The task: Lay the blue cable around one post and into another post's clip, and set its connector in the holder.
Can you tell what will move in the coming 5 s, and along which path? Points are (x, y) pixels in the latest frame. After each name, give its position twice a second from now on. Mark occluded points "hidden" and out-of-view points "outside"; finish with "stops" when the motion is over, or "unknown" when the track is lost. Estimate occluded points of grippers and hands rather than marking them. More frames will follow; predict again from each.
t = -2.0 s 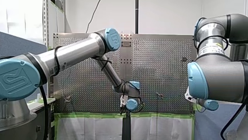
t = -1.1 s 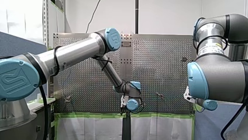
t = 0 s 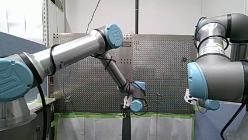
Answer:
blue cable: (103, 85) (103, 85) (102, 84) (102, 84) (102, 84) (104, 84) (108, 85) (112, 85) (114, 83) stops
robot's left gripper: (143, 102) (142, 100) (140, 98) (140, 98) (139, 98) (143, 99) (148, 100) (154, 97) (155, 93) (152, 96) (150, 99)

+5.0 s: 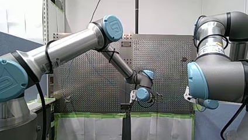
robot's left gripper: (150, 99) (149, 98) (146, 98) (148, 97) (148, 97) (148, 97) (149, 97) (149, 97) (148, 97) (147, 98) (142, 98)

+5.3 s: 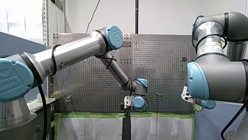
robot's left gripper: (142, 101) (142, 108) (147, 107) (147, 105) (146, 109) (144, 111) (148, 111) (149, 106) (147, 106) stops

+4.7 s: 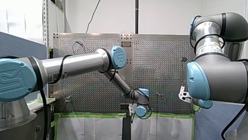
robot's left gripper: (146, 106) (146, 105) (146, 104) (145, 104) (145, 103) (145, 102) (143, 102) (144, 102) (144, 102) (145, 103) (148, 100)

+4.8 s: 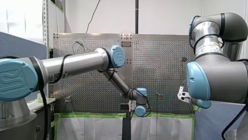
blue cable: (115, 89) (117, 89) (118, 89) (120, 90) (122, 90) (123, 90) stops
robot's left gripper: (146, 102) (154, 98) (155, 102) (155, 100) (156, 101) (155, 98) (153, 96) (150, 96) stops
robot's right gripper: (183, 96) (185, 96) (186, 98) (189, 99) (192, 95) (193, 92) (187, 91) stops

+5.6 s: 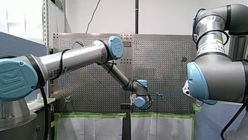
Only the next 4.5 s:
robot's left gripper: (148, 97) (147, 96) (147, 98) (149, 98) (152, 99) (156, 101) (160, 99) stops

